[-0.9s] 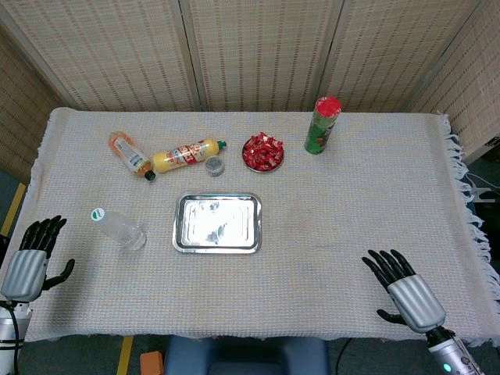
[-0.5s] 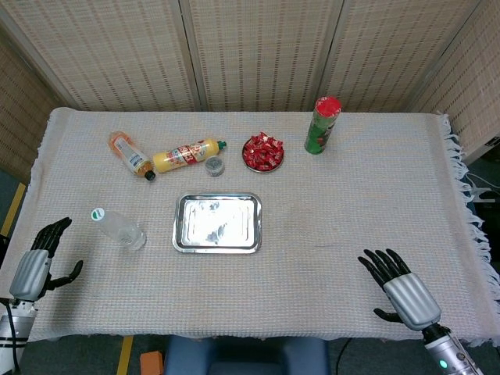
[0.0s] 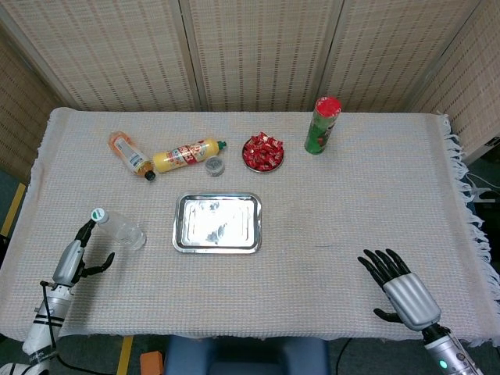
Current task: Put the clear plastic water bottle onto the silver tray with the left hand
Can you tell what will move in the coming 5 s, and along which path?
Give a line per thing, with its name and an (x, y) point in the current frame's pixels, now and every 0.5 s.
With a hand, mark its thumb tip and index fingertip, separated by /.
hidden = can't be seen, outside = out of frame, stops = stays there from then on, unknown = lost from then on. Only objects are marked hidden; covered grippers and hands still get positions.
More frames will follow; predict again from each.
clear plastic water bottle: (120, 229) (127, 227) (130, 227) (117, 222) (62, 204) (131, 229) (107, 214) (118, 223) (144, 235) (153, 222) (183, 220)
left robot hand: (113, 253)/(97, 220) (127, 247)/(111, 215) (135, 242)/(122, 214) (124, 234)/(115, 208) (75, 214)/(62, 187) (141, 242)/(142, 216) (122, 229)/(124, 198) (127, 237)/(129, 210) (150, 249)/(155, 226) (159, 235)/(162, 209) (188, 233)/(190, 204)

